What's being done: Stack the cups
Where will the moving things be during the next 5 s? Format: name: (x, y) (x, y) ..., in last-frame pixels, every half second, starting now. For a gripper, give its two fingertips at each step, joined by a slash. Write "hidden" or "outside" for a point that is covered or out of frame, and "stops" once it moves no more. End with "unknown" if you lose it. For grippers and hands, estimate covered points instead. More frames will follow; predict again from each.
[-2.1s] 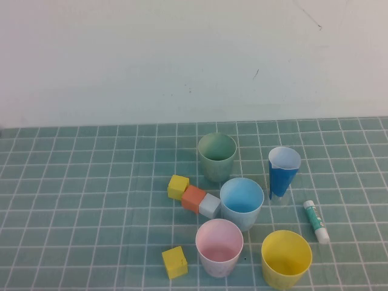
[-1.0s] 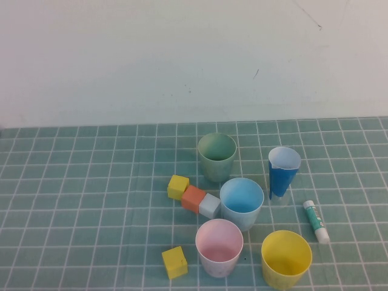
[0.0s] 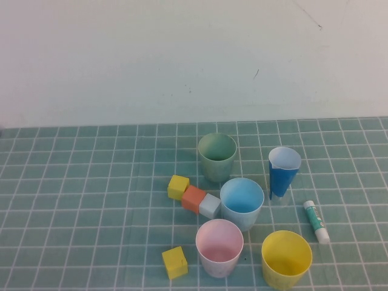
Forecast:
pink cup: (219, 248) (219, 248) (219, 248) (219, 248) (219, 248) (232, 244) (249, 238) (265, 233) (285, 248) (286, 255) (287, 255)
robot's left gripper: outside outside (37, 208)/(37, 208) (102, 186)/(102, 186) (178, 197)/(187, 204) (187, 223)/(206, 235) (210, 234)/(211, 234) (230, 203)/(230, 203) (268, 230)/(269, 230) (264, 220)/(277, 233) (254, 167)/(255, 167)

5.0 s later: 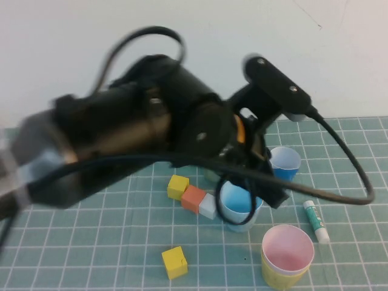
green cup: (217, 157) (217, 157) (217, 157) (217, 157) (217, 157) (217, 157) (217, 157) (215, 144) (212, 102) (235, 171) (239, 189)
robot's left gripper: (254, 167)/(255, 167) (173, 244)/(173, 244) (153, 261)/(153, 261) (150, 264)/(150, 264) (148, 267)/(148, 267) outside outside outside outside outside outside
robot's right gripper: outside outside (387, 166)/(387, 166) (301, 101)/(301, 101) (243, 116)/(247, 112) (218, 133)/(236, 117) (218, 146)/(233, 134) (221, 132)/(222, 131) (217, 66)/(217, 65) (246, 156)/(247, 155) (243, 162)/(246, 158)

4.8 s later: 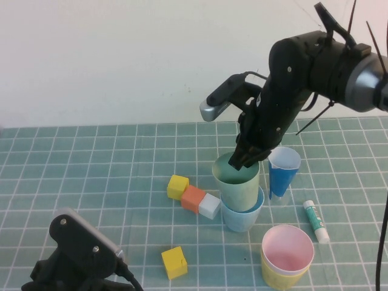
green cup: (237, 182) (242, 199) (242, 199) (242, 199) (242, 199) (242, 199) (241, 199) (237, 199) (249, 202) (283, 207) (306, 216)
light blue cup: (241, 204) (241, 204) (241, 204) (241, 204) (241, 204) (241, 204) (240, 204) (236, 205) (247, 208) (280, 214) (303, 222)
robot's left gripper: outside outside outside (138, 289)/(138, 290) stops
robot's right gripper: (244, 162)/(245, 161) (257, 176)/(268, 166) (294, 214)/(305, 202) (289, 210)/(300, 197) (258, 199)/(271, 185) (250, 195)/(264, 184) (245, 193)/(260, 183) (245, 198)/(254, 192) (242, 170)/(243, 169) (328, 172)/(329, 170) (311, 203)/(313, 201)

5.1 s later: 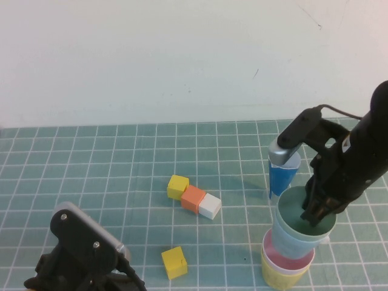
green cup: (303, 219) (285, 245) (289, 244) stops
light blue cup: (301, 226) (284, 250) (287, 250) stops
robot's left gripper: (140, 288)/(140, 288) outside (94, 258)/(94, 258) (12, 248)/(12, 248) (12, 251)/(12, 251) (12, 251)/(12, 251) (12, 251)/(12, 251) (12, 251)/(12, 251) (12, 251)/(12, 251) (12, 251)/(12, 251) outside
robot's right gripper: (309, 208)/(310, 206) (306, 199)/(312, 192) outside outside outside outside outside outside outside stops

